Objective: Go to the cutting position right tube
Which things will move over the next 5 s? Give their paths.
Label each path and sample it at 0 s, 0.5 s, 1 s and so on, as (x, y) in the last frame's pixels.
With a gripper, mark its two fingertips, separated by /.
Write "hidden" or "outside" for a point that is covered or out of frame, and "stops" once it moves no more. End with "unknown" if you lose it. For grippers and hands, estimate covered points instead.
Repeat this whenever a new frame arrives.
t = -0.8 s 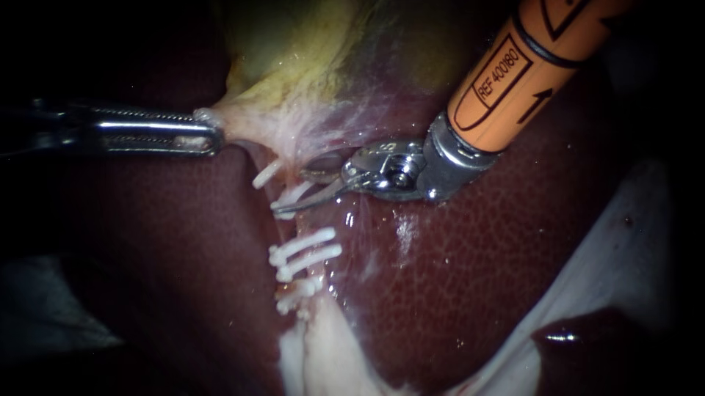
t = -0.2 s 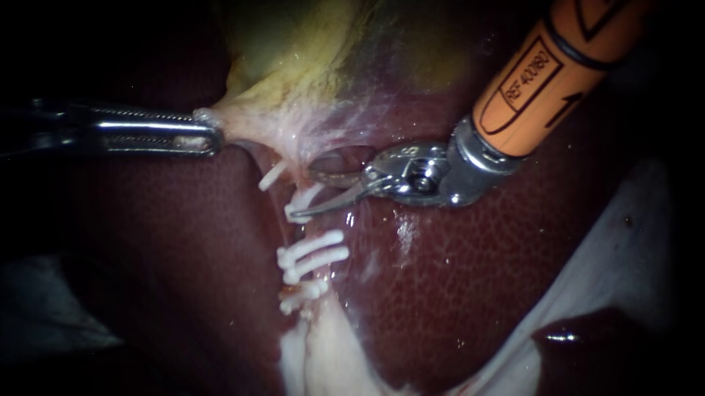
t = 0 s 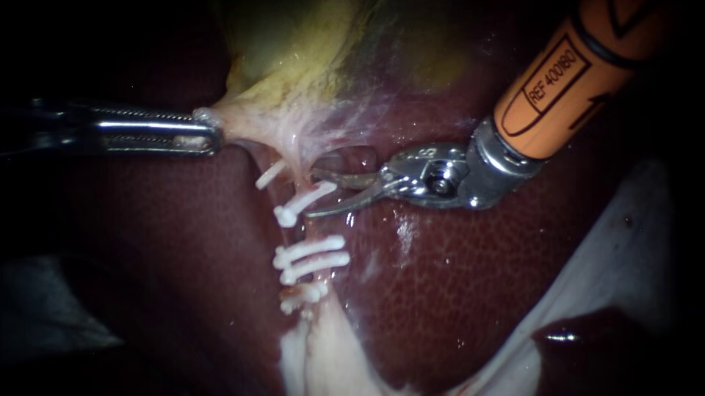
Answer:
thin tissue tube with white clips: (311, 230) (310, 230) (310, 230) (310, 230) (310, 230) (303, 234) (297, 236) (299, 241) (301, 246) (307, 243) (308, 241)
right gripper: (304, 215)/(312, 173) (316, 229)/(319, 183) (328, 250)/(333, 204) (307, 255)/(317, 212) (286, 260)/(302, 220) (259, 269)/(252, 227) (244, 273)/(237, 230) (245, 282)/(236, 239) (246, 288)/(233, 244) (254, 283)/(239, 240) (257, 279)/(242, 236)

